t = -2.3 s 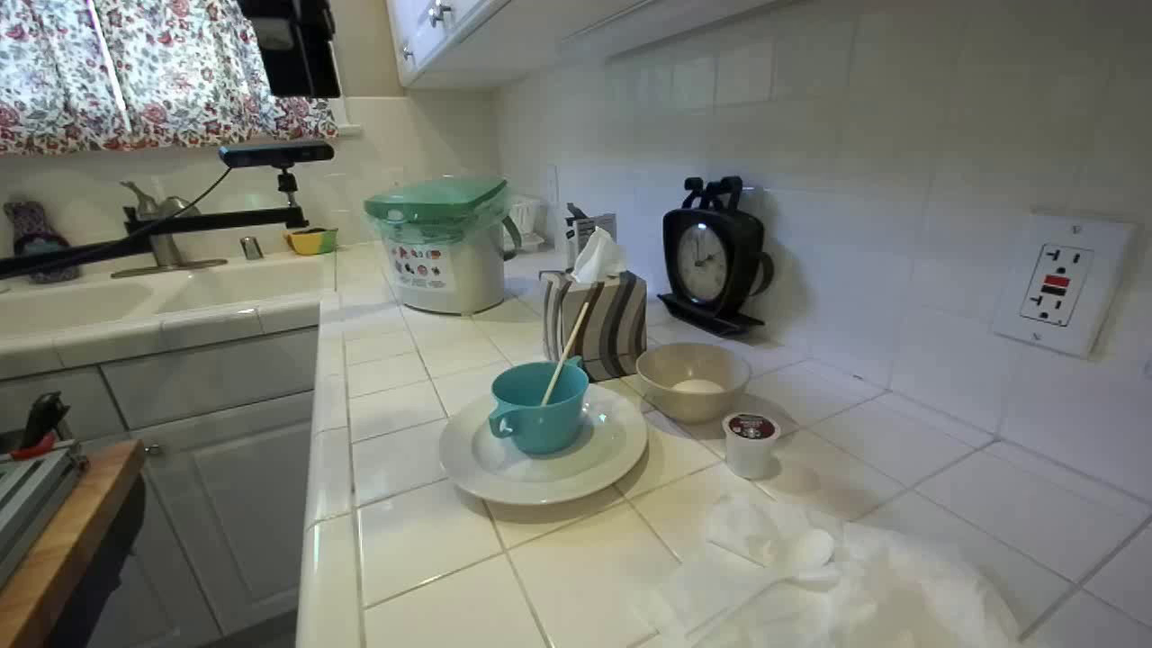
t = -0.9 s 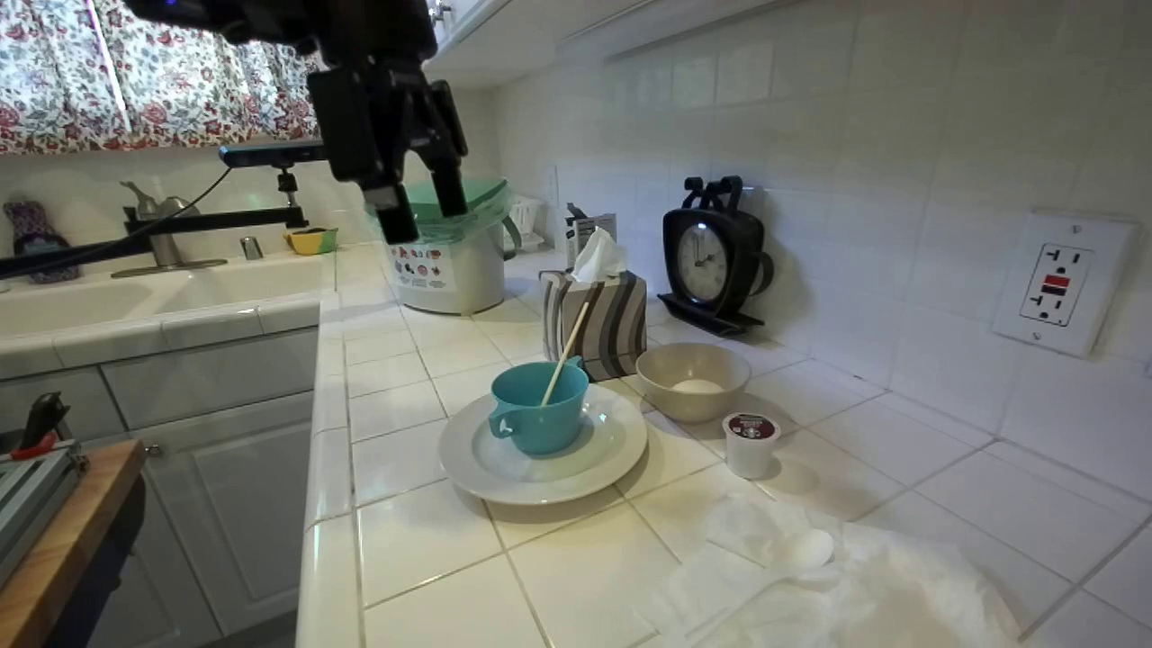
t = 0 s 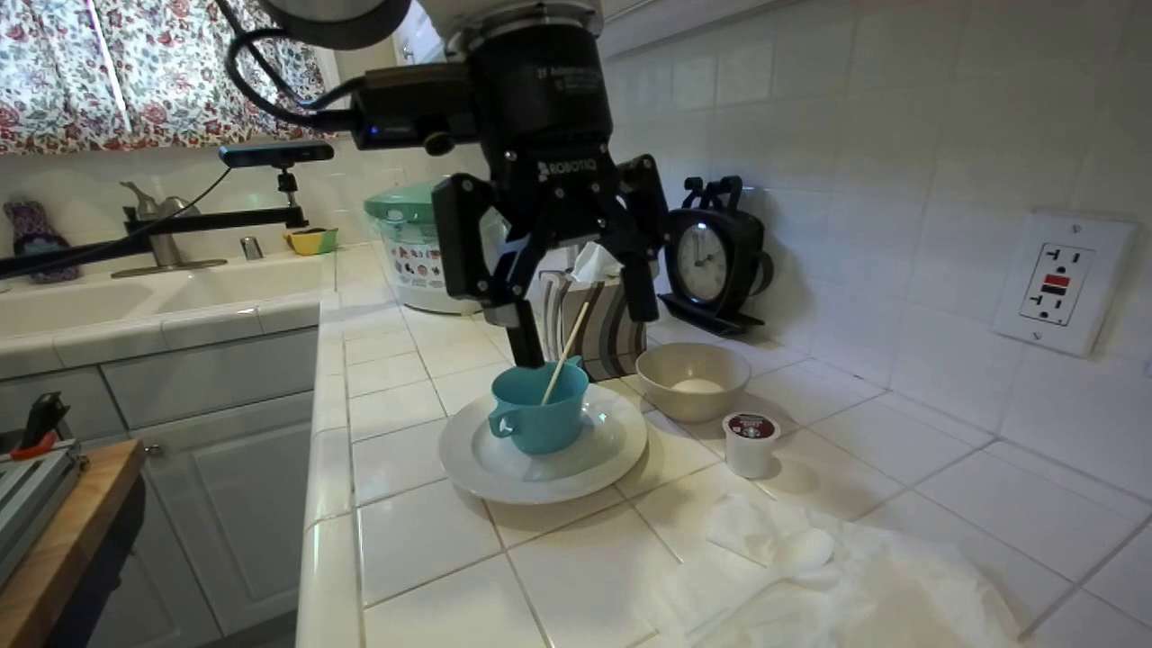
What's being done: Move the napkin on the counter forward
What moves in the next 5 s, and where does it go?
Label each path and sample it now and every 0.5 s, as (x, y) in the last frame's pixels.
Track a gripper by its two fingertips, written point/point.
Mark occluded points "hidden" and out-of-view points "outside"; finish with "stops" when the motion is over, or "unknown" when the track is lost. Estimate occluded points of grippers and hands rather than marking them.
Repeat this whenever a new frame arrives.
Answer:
white paper napkin: (832, 590) (832, 590) (832, 590) (832, 590) (832, 590) (832, 590) (832, 590) (832, 590) (832, 590) (842, 594) (876, 568)
gripper: (539, 365)/(643, 322) (548, 378)/(657, 340) (617, 450)/(718, 414) (695, 497)/(808, 470) (733, 550)/(859, 535) (758, 583)/(884, 571) (760, 604)/(882, 592) (777, 623)/(899, 608) (805, 624)/(890, 612) (852, 627)/(866, 625) (896, 588)/(898, 587)

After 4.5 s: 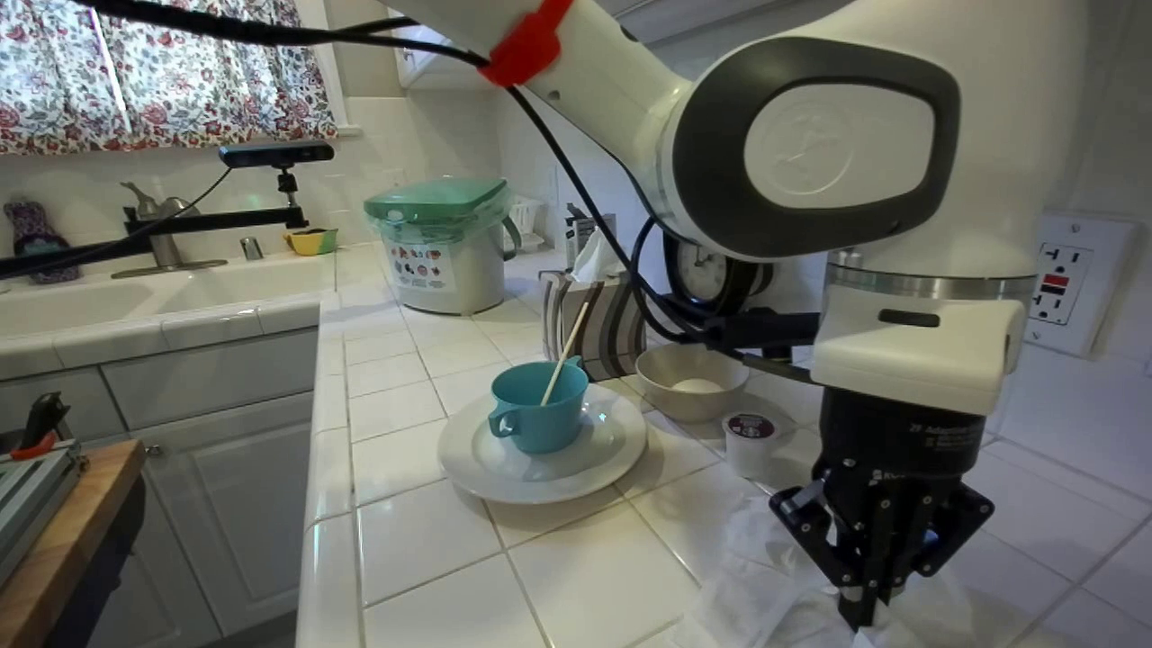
white paper napkin: (842, 594) (879, 566) (915, 537) (907, 529) (810, 561) (716, 589) (643, 594) (636, 592) (619, 594) (600, 597) (602, 591)
gripper: (856, 627)/(865, 625) (898, 582)/(900, 582) (921, 516)/(923, 516) (918, 489)/(921, 489) (798, 515)/(801, 515) (718, 557)/(720, 558) (653, 571)/(655, 571) (656, 551)/(658, 550) (644, 562)/(646, 562) (615, 584)/(616, 584) (604, 586)/(644, 579)

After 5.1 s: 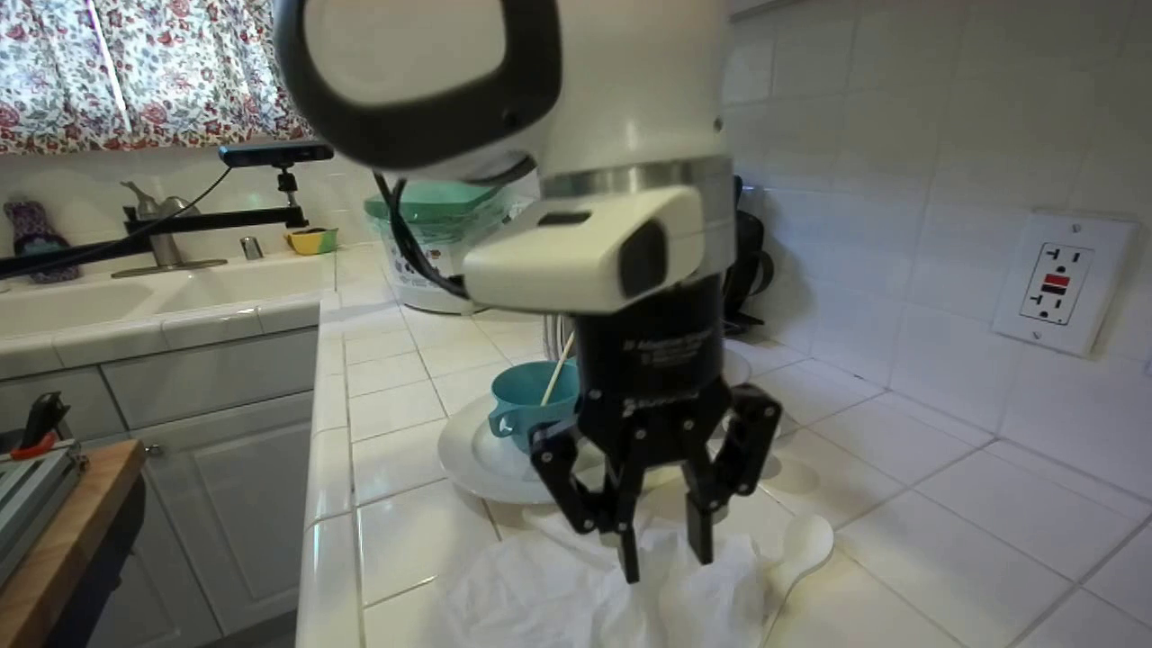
gripper: (633, 574)/(696, 557) (646, 554)/(753, 493) (638, 605)/(717, 522) (636, 585)/(702, 506) (592, 625)/(638, 530) outside/(627, 546) outside/(600, 551) outside/(605, 561) (599, 605)/(601, 583) (590, 584)/(590, 582) (593, 580)/(594, 532)

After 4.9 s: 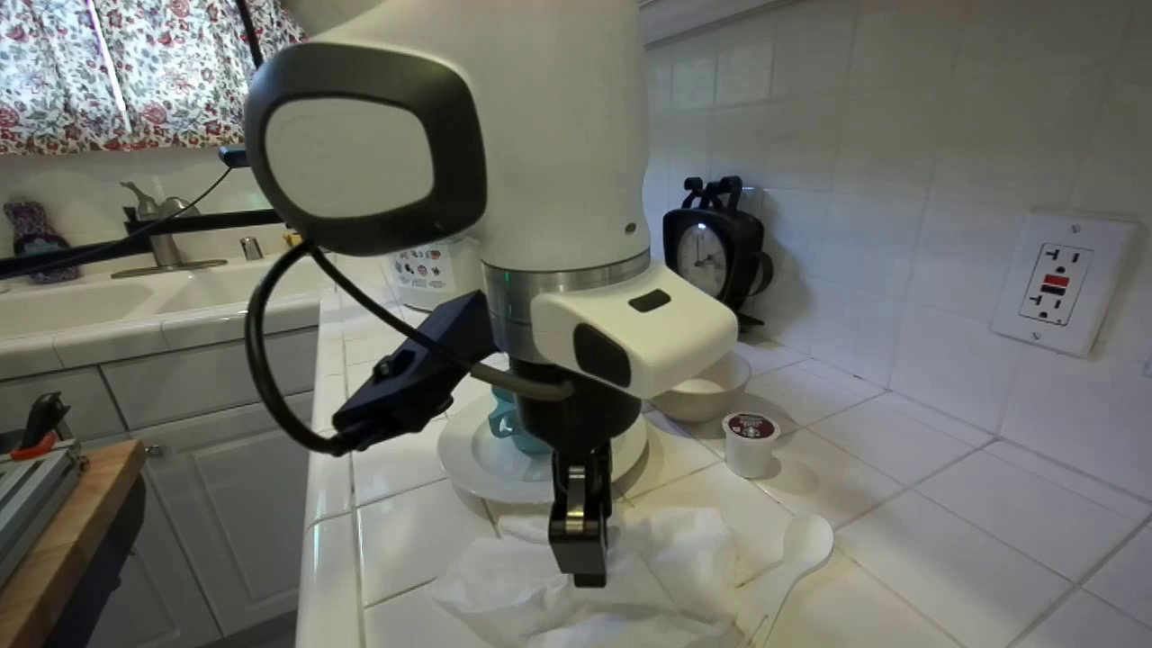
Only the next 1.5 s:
gripper: (591, 584)/(592, 544) (574, 551)/(578, 460) (523, 450)/(528, 378) (528, 275)/(513, 251)

